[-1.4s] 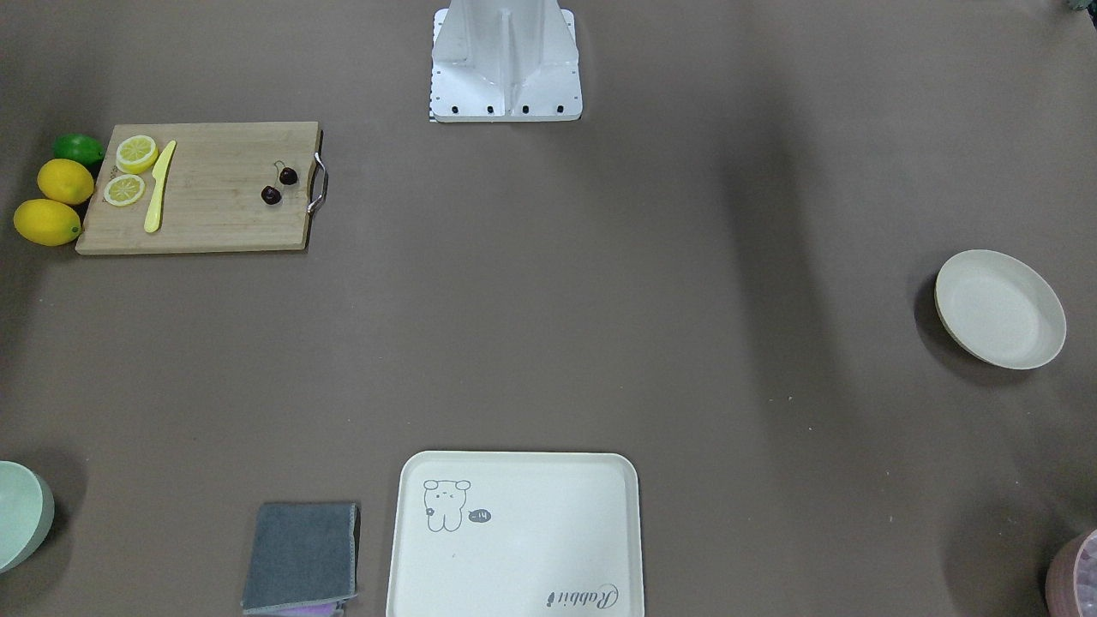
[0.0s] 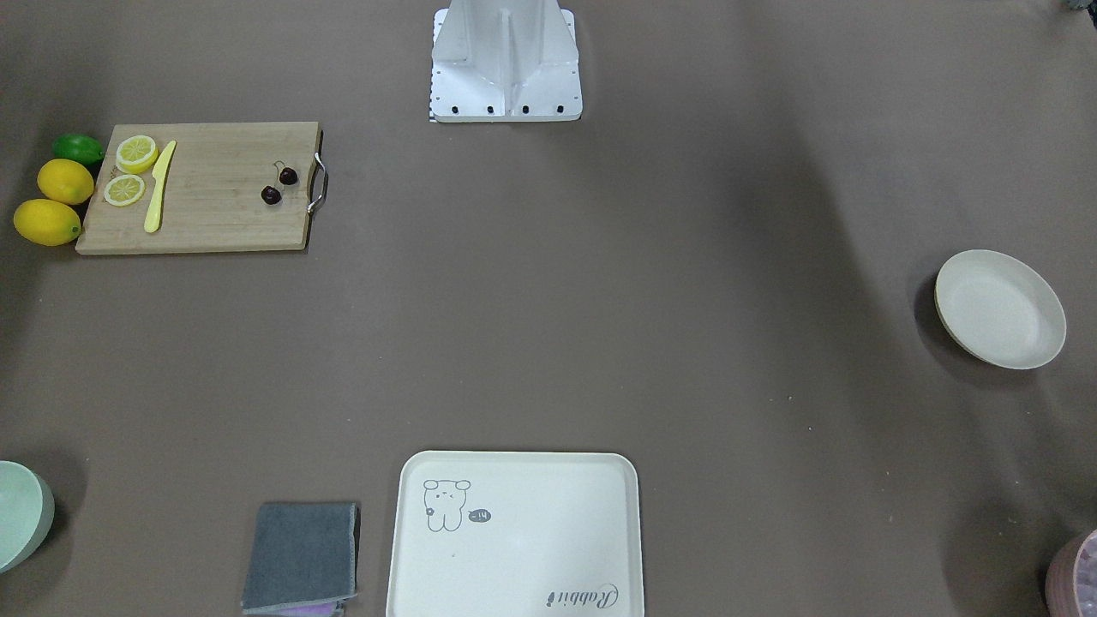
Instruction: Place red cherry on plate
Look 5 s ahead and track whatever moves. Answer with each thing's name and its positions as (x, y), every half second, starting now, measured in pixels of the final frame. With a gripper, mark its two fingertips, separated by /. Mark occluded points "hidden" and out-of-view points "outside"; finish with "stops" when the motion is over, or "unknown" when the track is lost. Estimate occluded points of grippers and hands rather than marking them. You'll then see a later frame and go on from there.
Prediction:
round white plate: (1001, 308) (1001, 308) (1001, 308) (1001, 308) (1003, 306) (1005, 304) (1006, 292) (997, 284) (971, 300) (906, 308) (758, 295)
robot's left gripper: outside outside/(1089, 268) outside/(1058, 274) (1088, 281)/(1044, 268) (1069, 279)/(1029, 269) (1056, 283)/(1019, 277) (1046, 286)/(1027, 282) (1036, 287)/(1028, 286) (1024, 297)/(1020, 296) (983, 306)/(981, 306) (829, 308)/(827, 308)

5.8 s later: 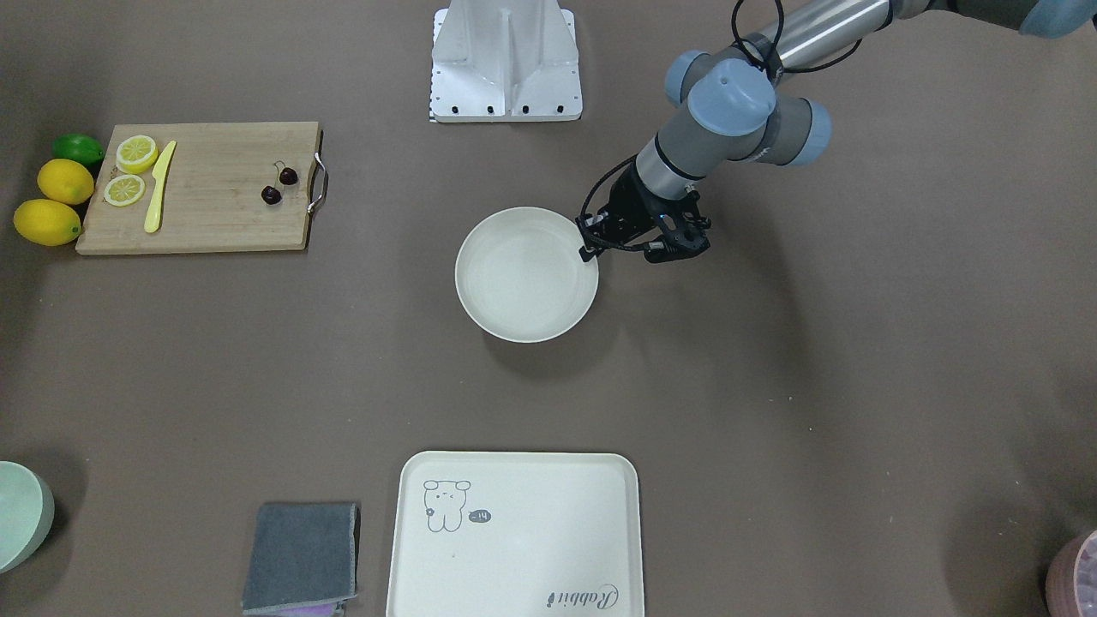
robot's left gripper: (589, 257)/(586, 258) (567, 240)/(564, 240) (573, 254)/(570, 254) (581, 273)/(569, 273) (695, 279)/(643, 277) (920, 248)/(872, 237) outside/(1068, 215) outside stops
robot's right gripper: outside outside outside outside outside outside outside outside outside outside (38, 166)/outside

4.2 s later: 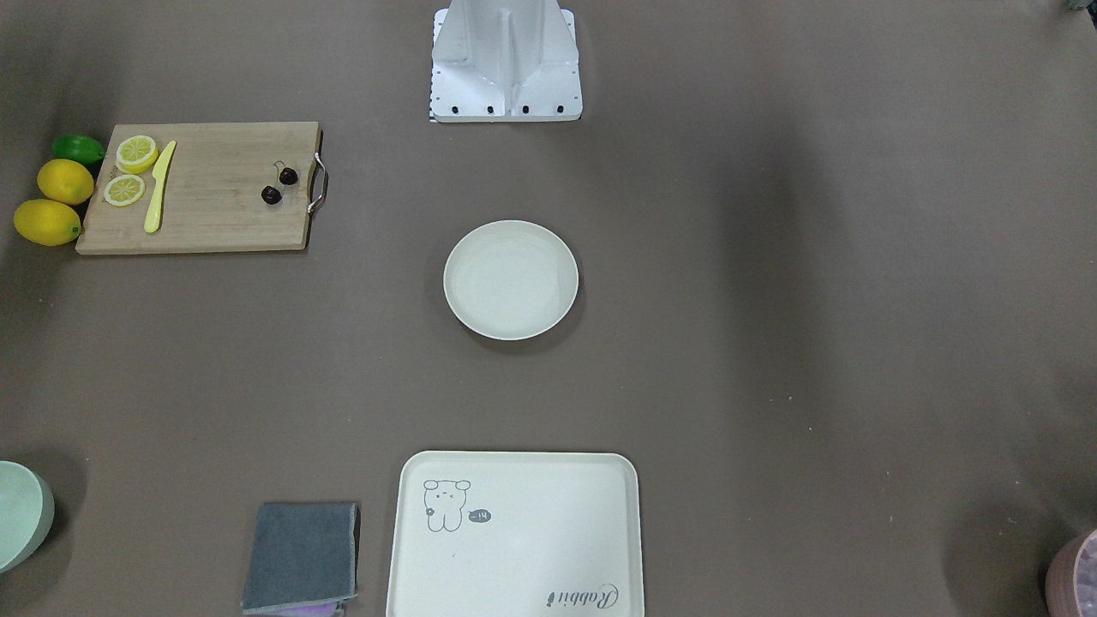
pair of dark red cherries: (279, 183) (279, 183) (279, 183) (279, 183) (279, 183) (279, 183) (279, 183) (272, 178) (263, 173) (258, 169) (329, 192)
robot's right gripper: outside outside (101, 165)/(27, 173) (228, 168)/(160, 179) (296, 162)/(238, 170) (305, 163)/(257, 169) (298, 171)/(260, 175) (280, 175)/(277, 175) (279, 173)/(277, 174) (246, 155)/(244, 155) (246, 138)/(243, 138)

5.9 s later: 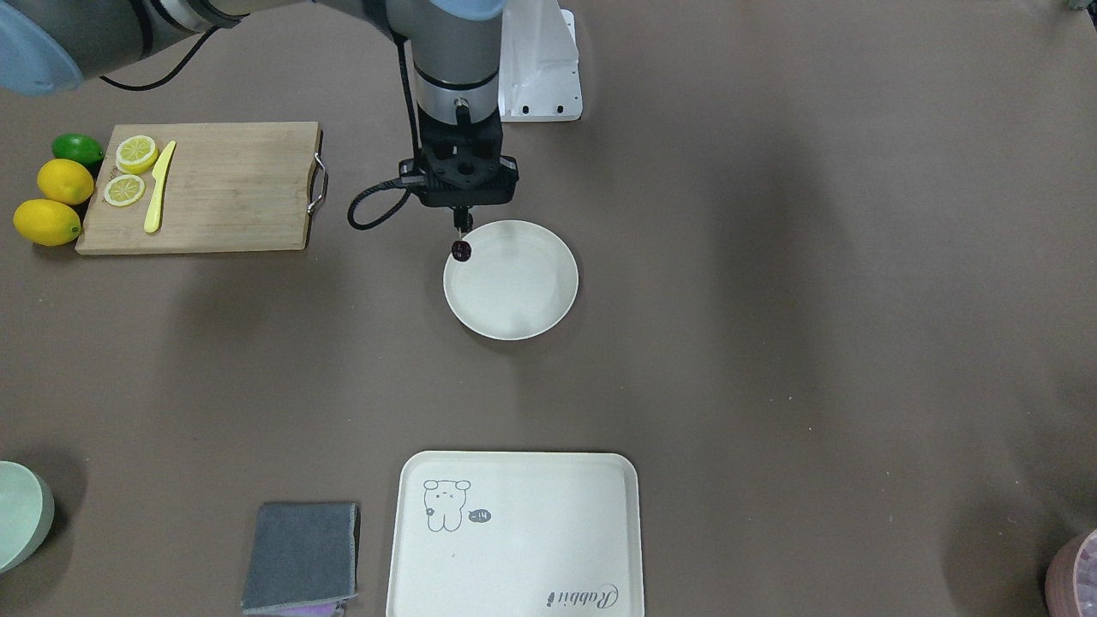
pair of dark red cherries: (463, 236) (490, 253) (517, 270) stops
robot's left gripper: outside outside outside outside outside outside outside outside outside/(1079, 238) outside/(1065, 228) outside/(1052, 202)
robot's right gripper: (458, 222)/(456, 222) (513, 276)/(511, 276) (519, 265)/(517, 265) (526, 257)/(523, 257) (543, 256)/(512, 262) (403, 266)/(330, 281) (152, 280)/(68, 295) outside outside outside outside

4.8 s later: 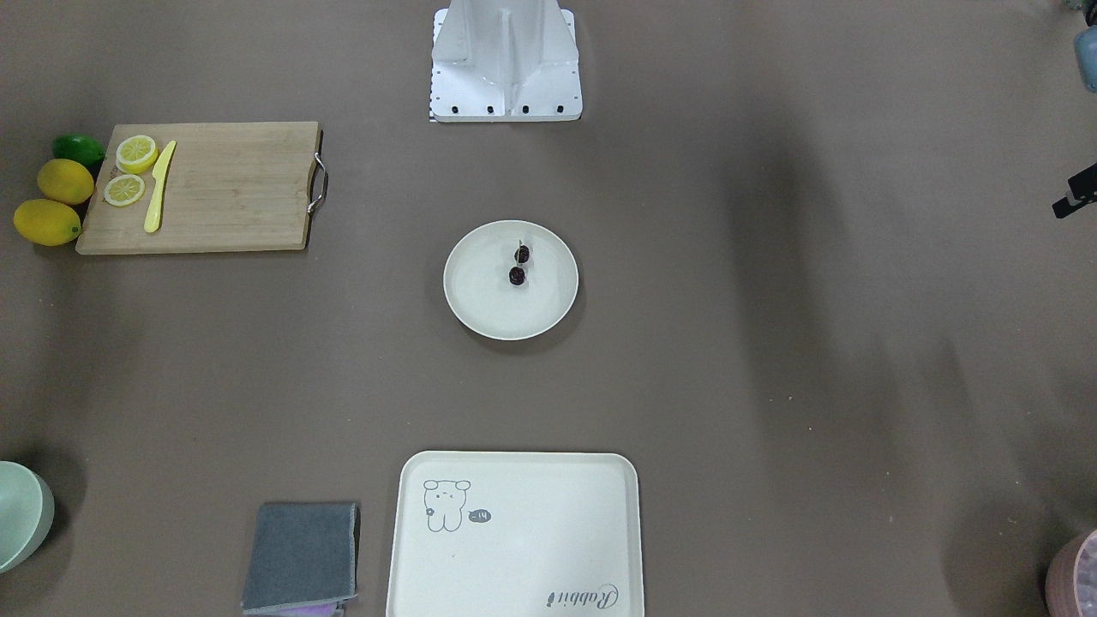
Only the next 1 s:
robot's left gripper: outside/(1056, 213) outside/(1053, 199) outside/(1079, 217)

